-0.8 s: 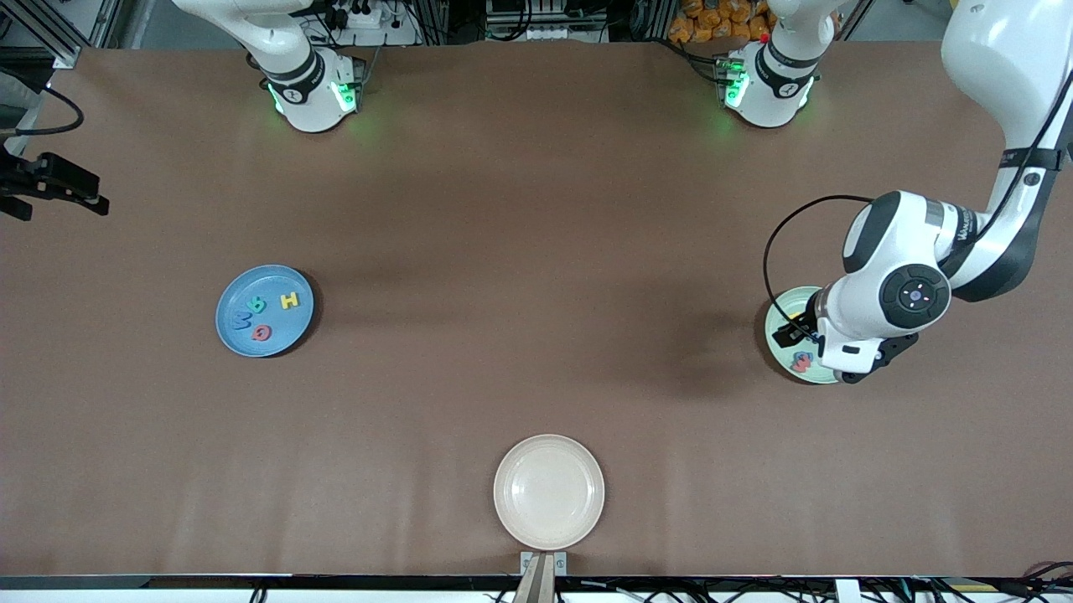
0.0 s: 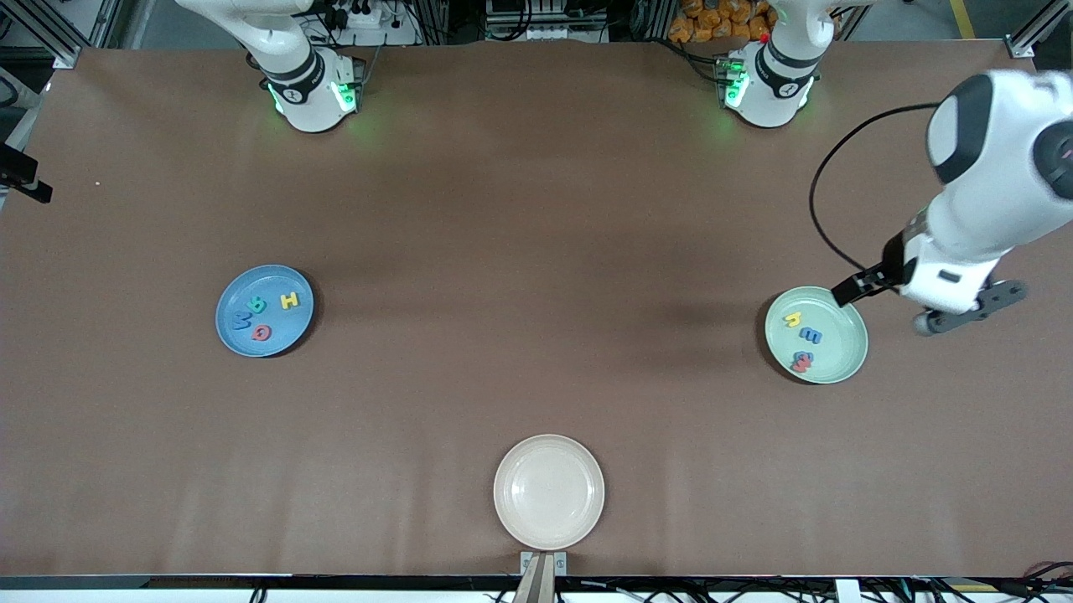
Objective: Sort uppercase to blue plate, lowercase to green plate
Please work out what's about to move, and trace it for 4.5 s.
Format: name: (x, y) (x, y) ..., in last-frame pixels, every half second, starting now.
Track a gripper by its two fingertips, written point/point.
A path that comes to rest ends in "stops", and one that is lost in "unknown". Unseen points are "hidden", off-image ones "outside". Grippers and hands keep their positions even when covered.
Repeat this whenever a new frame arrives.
robot's left gripper: (838, 302)/(889, 280) (890, 288)/(955, 273) (899, 228)/(970, 220) (907, 213)/(981, 206) (898, 211)/(973, 206) (905, 211)/(979, 206) (896, 211)/(969, 207) stops

